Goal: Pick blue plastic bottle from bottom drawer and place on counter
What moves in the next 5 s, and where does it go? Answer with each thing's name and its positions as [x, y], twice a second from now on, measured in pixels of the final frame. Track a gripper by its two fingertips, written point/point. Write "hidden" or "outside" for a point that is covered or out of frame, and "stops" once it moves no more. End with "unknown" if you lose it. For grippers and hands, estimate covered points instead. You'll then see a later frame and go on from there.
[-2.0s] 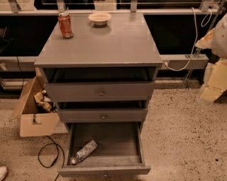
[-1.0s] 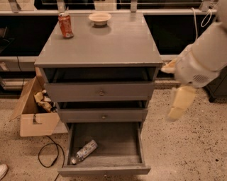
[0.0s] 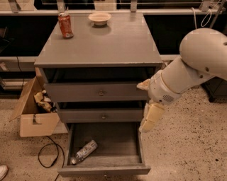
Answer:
robot gripper: [142, 131]/[137, 86] [133, 139]/[131, 97] [119, 146]/[118, 109] [109, 152]/[109, 117] [109, 155]/[109, 122] [102, 157]/[102, 127] [97, 158]/[98, 129] [94, 156]/[95, 129] [91, 157]/[92, 130] [87, 159]/[87, 131] [84, 160]/[84, 133]

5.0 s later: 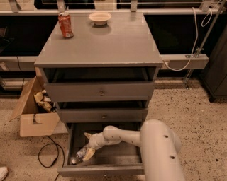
clear plastic bottle with blue label: [85, 152] [85, 152] [85, 152] [85, 153] [85, 153] [91, 139] [94, 136] [100, 147] [102, 144] [105, 140] [105, 136]
robot gripper: [84, 160]/[84, 133] [84, 161]/[84, 135] [84, 161]/[83, 137] [84, 161]/[84, 141] [84, 159]/[84, 142] [90, 144]/[90, 133] [94, 142]/[95, 129] [99, 153]/[100, 140] [100, 151]/[101, 137] [102, 147]/[104, 133] [103, 142]/[104, 127]

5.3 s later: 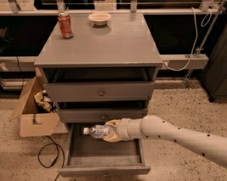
clear plastic bottle with blue label: [106, 132] [105, 117] [100, 92] [100, 76] [100, 61] [103, 44] [106, 33] [106, 30] [104, 34] [103, 38] [102, 39]
robot gripper: [104, 139]/[105, 124] [103, 125]/[104, 108] [100, 100]/[100, 81] [99, 84]/[100, 65] [99, 69]/[99, 49] [101, 52]/[102, 33] [104, 39]/[107, 24] [102, 33]/[106, 22] [99, 36]/[104, 26] [99, 40]/[103, 30] [98, 41]/[103, 31]

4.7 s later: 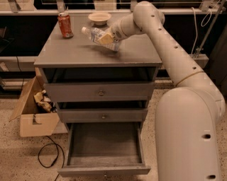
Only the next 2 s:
robot gripper: [98, 41]/[103, 31] [98, 41]/[103, 31] [97, 43]/[105, 27] [98, 44]/[111, 19] [104, 36]/[125, 7]

